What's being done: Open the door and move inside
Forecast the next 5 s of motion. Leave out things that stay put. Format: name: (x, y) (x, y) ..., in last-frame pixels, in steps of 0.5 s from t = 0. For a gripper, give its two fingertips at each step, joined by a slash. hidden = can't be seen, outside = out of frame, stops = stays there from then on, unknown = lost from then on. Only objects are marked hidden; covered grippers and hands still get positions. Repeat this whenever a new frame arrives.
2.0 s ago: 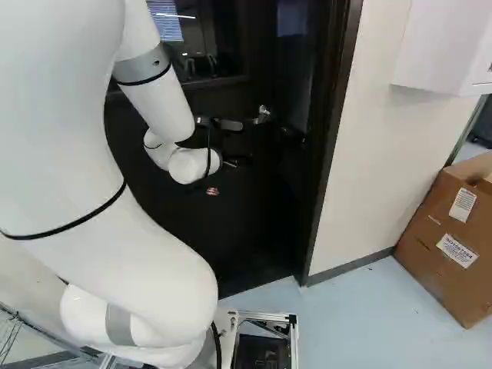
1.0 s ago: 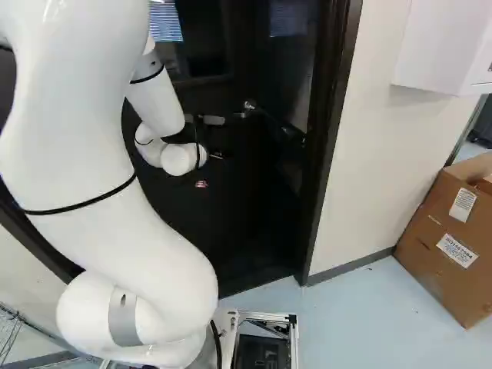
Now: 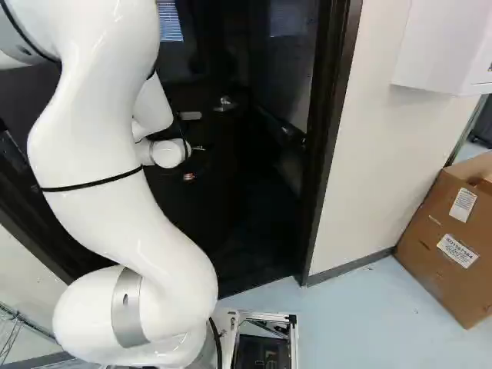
dark door with window and metal handle: (134, 127) (126, 127) (117, 128) (106, 130) (97, 133) (89, 135) (82, 139) (77, 141) (71, 144) (66, 146) (62, 149)
black robot gripper: (193, 131)/(207, 131) (183, 130)/(196, 130) (172, 129)/(185, 129) (161, 128)/(174, 128) (151, 128)/(164, 128) (144, 129)/(157, 129) (139, 129)/(152, 129) (135, 130)/(147, 130) (131, 131)/(143, 131) (127, 132)/(139, 132) (132, 131)/(145, 131)

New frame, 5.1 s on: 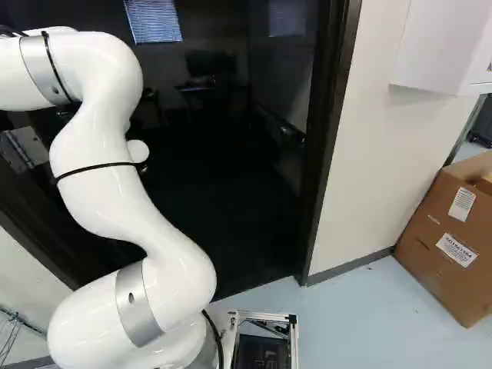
black robot gripper: (134, 131)/(146, 131) (144, 129)/(156, 129) (155, 129)/(168, 129) (167, 128)/(180, 128) (178, 128)/(192, 128) (187, 129)/(201, 129) (196, 131)/(210, 131) (204, 132)/(218, 132) (211, 135)/(227, 135) (219, 140)/(236, 140) (225, 144)/(243, 144)

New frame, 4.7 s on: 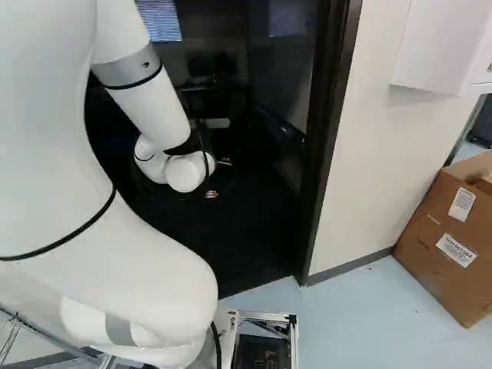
dark door with window and metal handle: (58, 151) (58, 151) (58, 151) (58, 152) (59, 153) (62, 156) (65, 159) (68, 161) (68, 167) (64, 174) (59, 181)

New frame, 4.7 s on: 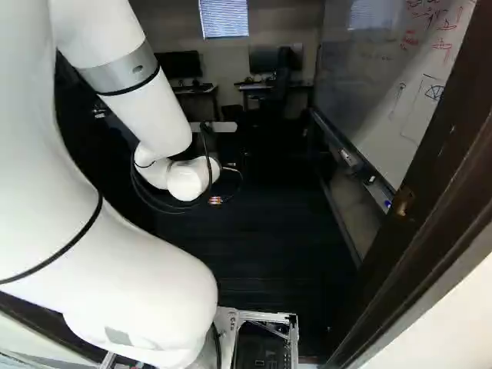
dark door with window and metal handle: (61, 177) (57, 184) (53, 192) (48, 202) (44, 217) (41, 233) (39, 250) (36, 266) (34, 280) (32, 290) (31, 297)

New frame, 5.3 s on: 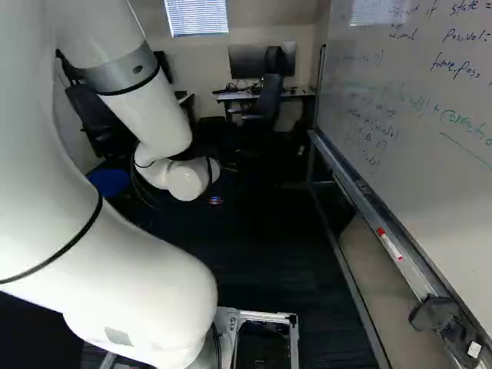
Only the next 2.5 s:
black robot gripper: (228, 146)/(246, 146) (228, 146)/(246, 146) (228, 146)/(246, 146) (226, 152)/(246, 152) (225, 158)/(245, 158) (224, 162)/(245, 162)

